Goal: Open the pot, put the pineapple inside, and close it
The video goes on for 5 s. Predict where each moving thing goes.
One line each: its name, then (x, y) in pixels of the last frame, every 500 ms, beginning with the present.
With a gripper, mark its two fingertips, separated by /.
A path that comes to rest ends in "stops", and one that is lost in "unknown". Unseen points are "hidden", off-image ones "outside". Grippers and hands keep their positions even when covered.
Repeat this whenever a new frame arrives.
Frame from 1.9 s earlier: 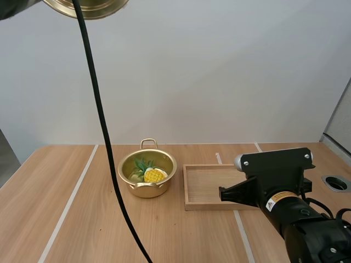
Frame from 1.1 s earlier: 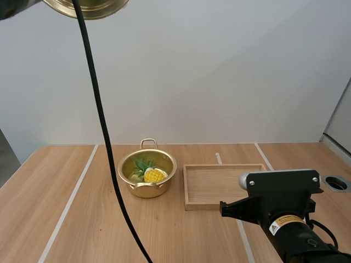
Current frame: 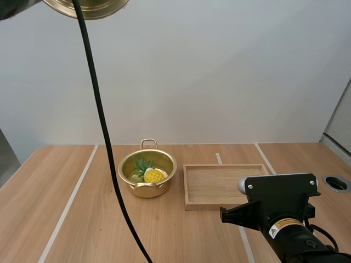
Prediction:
gold pot lid with black knob: (84, 0) (96, 0) (119, 58) (137, 108) (142, 141) (142, 157) (143, 161) (145, 162) (146, 164) stops
left gripper: outside outside outside (131, 103)/(140, 106) (137, 135)/(146, 138) (138, 151)/(146, 154) (138, 155)/(147, 157) (141, 156)/(149, 159) (142, 157)/(150, 160) (142, 159)/(151, 161) (137, 157)/(155, 162)

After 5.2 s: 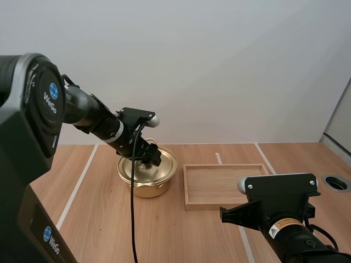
left gripper: (133, 155)/(157, 162) (121, 95)/(146, 102) (89, 41)/(126, 48) (59, 10)/(108, 15) (32, 33)/(90, 37) (21, 92)/(80, 94) (42, 149)/(96, 148) (59, 170)/(104, 170) (65, 184)/(108, 184) (67, 192)/(110, 191) (68, 194)/(111, 193)

